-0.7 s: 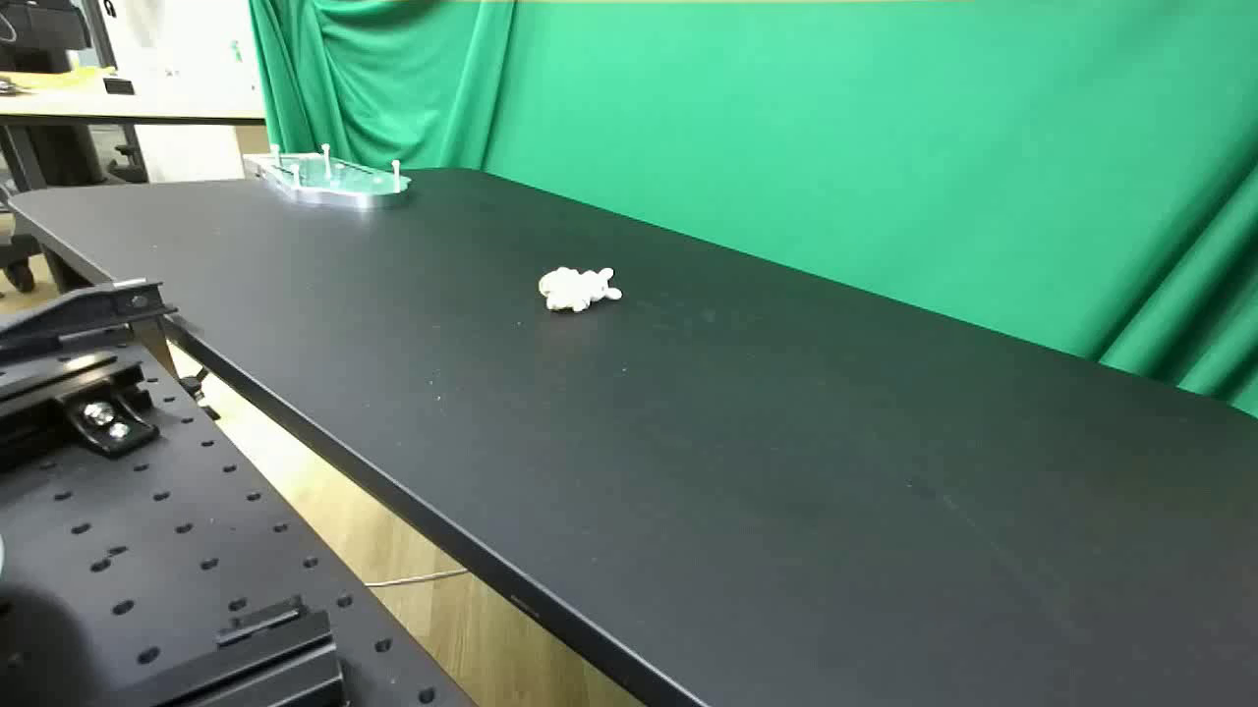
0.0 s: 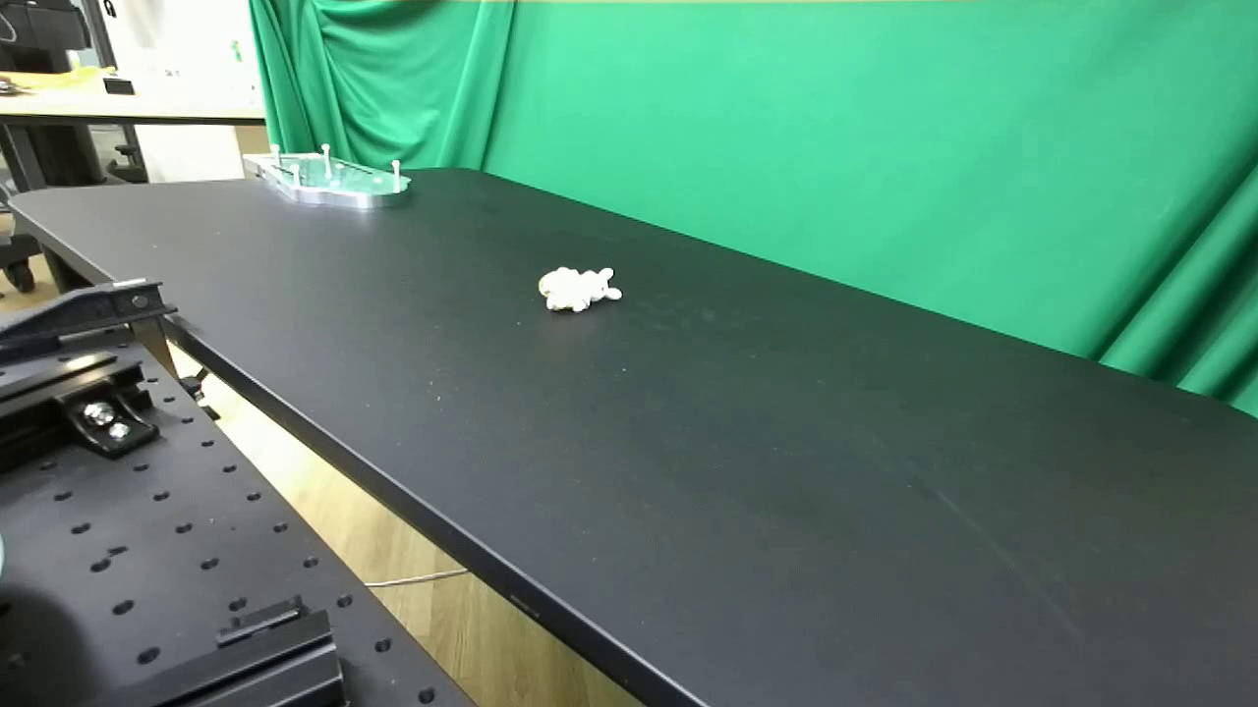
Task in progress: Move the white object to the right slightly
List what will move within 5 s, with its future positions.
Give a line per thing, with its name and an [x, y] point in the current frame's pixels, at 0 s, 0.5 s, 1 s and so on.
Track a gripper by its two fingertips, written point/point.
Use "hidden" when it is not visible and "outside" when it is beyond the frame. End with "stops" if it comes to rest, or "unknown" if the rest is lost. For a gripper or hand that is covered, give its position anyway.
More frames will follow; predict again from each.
white plush toy: [578, 289] [578, 289] [578, 289] [578, 289] [578, 289] [578, 289] [578, 289] [578, 289] [580, 291] [588, 291] [607, 287]
black robot gripper: outside outside outside [596, 35]/[681, 27] [603, 57]/[684, 55] [602, 145]/[667, 166] [568, 208]/[625, 240] [561, 241]/[614, 276] [571, 266]/[603, 289] [584, 280]/[603, 295] [604, 273]/[623, 289]

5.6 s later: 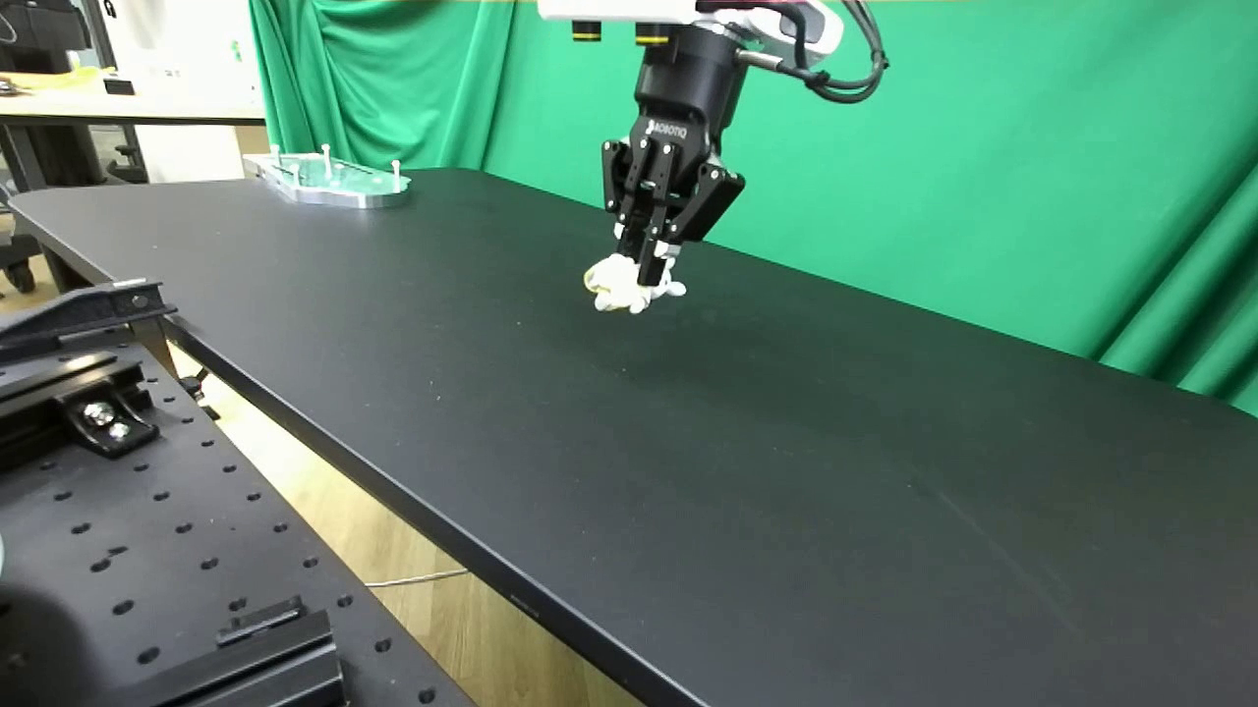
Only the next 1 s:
white plush toy: [629, 283] [636, 333] [619, 320]
black robot gripper: [627, 265]/[649, 283] [652, 285]/[698, 313] [647, 261]/[723, 297]

